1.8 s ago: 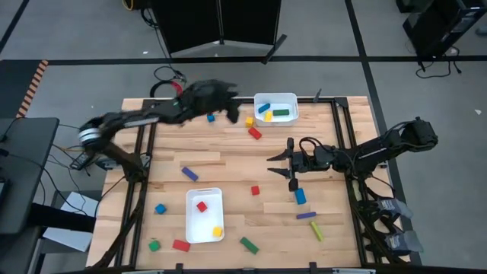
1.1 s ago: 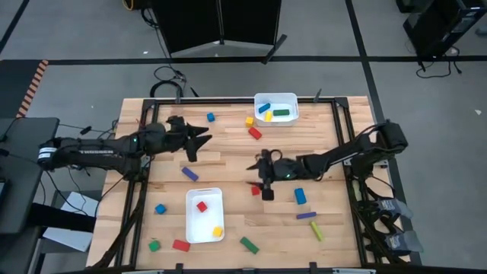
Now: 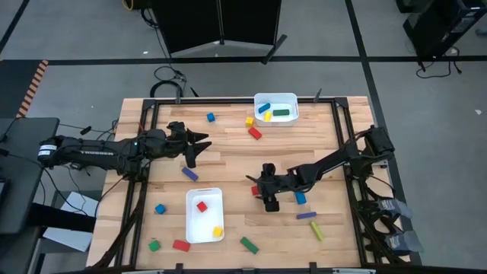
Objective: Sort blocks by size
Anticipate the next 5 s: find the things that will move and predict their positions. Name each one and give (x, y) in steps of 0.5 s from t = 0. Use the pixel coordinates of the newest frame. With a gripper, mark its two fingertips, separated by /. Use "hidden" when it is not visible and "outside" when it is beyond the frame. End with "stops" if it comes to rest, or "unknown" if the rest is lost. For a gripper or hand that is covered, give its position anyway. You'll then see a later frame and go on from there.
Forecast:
red cube: (255, 190) (255, 191) (237, 191) (230, 199) (223, 206) (216, 214) stops
robot's left gripper: (209, 136)/(212, 143) (209, 136)/(212, 143) (209, 136)/(212, 143) (209, 135)/(212, 143) (209, 136)/(212, 143) (209, 136)/(212, 143) (207, 132)/(211, 138) (208, 139)/(213, 145) (200, 142)/(203, 151) (190, 149)/(195, 162) (190, 158)/(190, 171)
robot's right gripper: (256, 198)/(255, 183) (253, 198)/(253, 188) (234, 197)/(233, 189) (217, 198)/(217, 190) (204, 212)/(203, 201) (213, 204)/(213, 187) (260, 161)/(264, 148) (270, 154)/(275, 141) stops

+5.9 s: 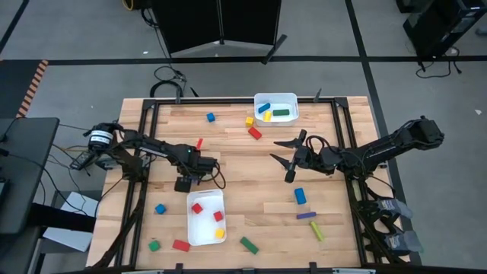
robot's left gripper: (188, 166)/(186, 179) (187, 170)/(186, 174) (188, 162)/(188, 167) (247, 112)/(250, 116) (268, 109)/(271, 111) (265, 99)/(274, 106) (237, 106)/(240, 110) (210, 132)/(213, 137) (200, 133)/(201, 138) stops
robot's right gripper: (270, 154)/(274, 143) (270, 153)/(274, 142) (270, 153)/(274, 142) (270, 157)/(273, 146) (270, 159)/(273, 147) (270, 159)/(272, 148) (266, 156)/(269, 145) (244, 167)/(247, 156) (216, 139)/(219, 128) (210, 122)/(216, 114) (218, 123)/(222, 111)

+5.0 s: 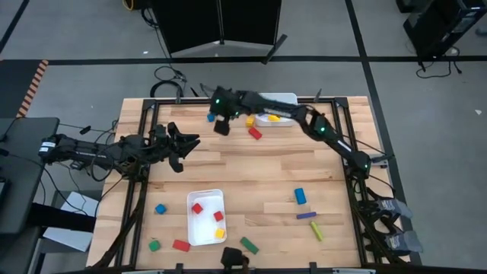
yellow cube: (250, 122) hidden hidden hidden (250, 122) (249, 122) (232, 135) (212, 183) (211, 199) stops
robot's left gripper: (199, 136)/(200, 141) (200, 137)/(200, 141) (200, 137)/(201, 142) (200, 137)/(201, 143) (200, 137)/(200, 142) (200, 137)/(200, 142) (199, 136)/(200, 141) (197, 133)/(197, 138) (198, 135)/(198, 139) (200, 135)/(201, 139) (207, 126)/(211, 129)
robot's right gripper: (218, 123)/(222, 111) (250, 123)/(249, 110) (243, 125)/(243, 112) (246, 125)/(246, 113) (250, 128)/(250, 116) (250, 130)/(250, 121) (237, 127)/(237, 121) (212, 192)/(209, 185) (207, 217)/(202, 200) (229, 185)/(230, 167) (265, 158)/(269, 144)

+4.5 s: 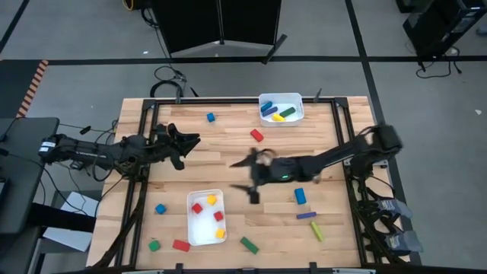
robot's left gripper: (200, 135)/(201, 139) (207, 126)/(211, 129) (214, 108)/(221, 113) (209, 111)/(217, 120) (205, 112)/(212, 121) (209, 115)/(214, 122) (213, 118)/(216, 123) (218, 135)/(220, 142) (208, 195)/(209, 203) (207, 205)/(208, 222) (216, 193)/(219, 212)
robot's right gripper: (229, 185)/(230, 167) (265, 158)/(269, 144) (267, 163)/(270, 149) (267, 163)/(270, 149) (267, 162)/(270, 149) (267, 162)/(270, 149) (267, 162)/(270, 150) (267, 162)/(270, 150) (267, 161)/(270, 150) (269, 169)/(271, 157) (299, 191)/(305, 180)

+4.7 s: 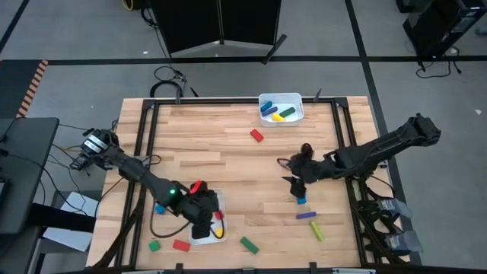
blue rectangular block: (300, 196) (300, 196) hidden hidden hidden hidden hidden hidden hidden hidden (279, 111)
blue cube: (161, 209) (161, 209) (161, 209) (161, 209) (161, 209) hidden hidden hidden hidden hidden (211, 219)
robot's left gripper: (212, 203)/(214, 223) (218, 187)/(220, 206) (218, 184)/(222, 202) (218, 183)/(222, 202) (191, 178)/(197, 191) (169, 187)/(175, 199) (158, 196)/(167, 210) (156, 203)/(166, 216) (159, 207)/(164, 212) (185, 209)/(188, 215) (210, 210)/(212, 220)
robot's right gripper: (282, 178)/(286, 166) (301, 196)/(308, 186) (296, 199)/(307, 188) (292, 195)/(296, 190) (270, 146)/(274, 141) (274, 102)/(280, 98) (257, 111)/(267, 101) (247, 126)/(256, 115) (245, 131)/(253, 119) (238, 139)/(244, 124) (253, 149)/(259, 136)

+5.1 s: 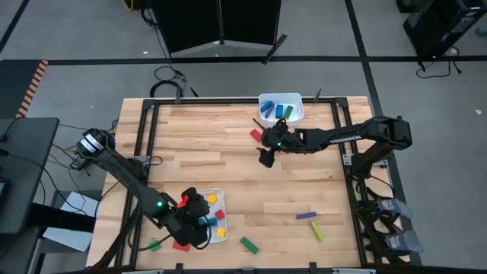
red rectangular block: (257, 135) (257, 135) (257, 135) (256, 138) (254, 141) (265, 120) (275, 110) (278, 115) hidden hidden hidden
robot's left gripper: (210, 208)/(214, 223) (207, 199)/(212, 218) (204, 195)/(209, 213) (204, 194)/(209, 211) (203, 193)/(209, 210) (204, 194)/(210, 211) (201, 205)/(206, 221) (181, 227)/(183, 243) (155, 238)/(160, 253) (152, 240)/(158, 255) (153, 244)/(158, 255)
robot's right gripper: (257, 148)/(263, 136) (262, 145)/(269, 134) (254, 146)/(262, 135) (250, 141)/(258, 133) (253, 142)/(256, 138) (254, 131)/(257, 126) (278, 107)/(283, 103) (265, 112)/(277, 100) (260, 120)/(270, 109) (258, 123)/(267, 111) (258, 124)/(267, 112)

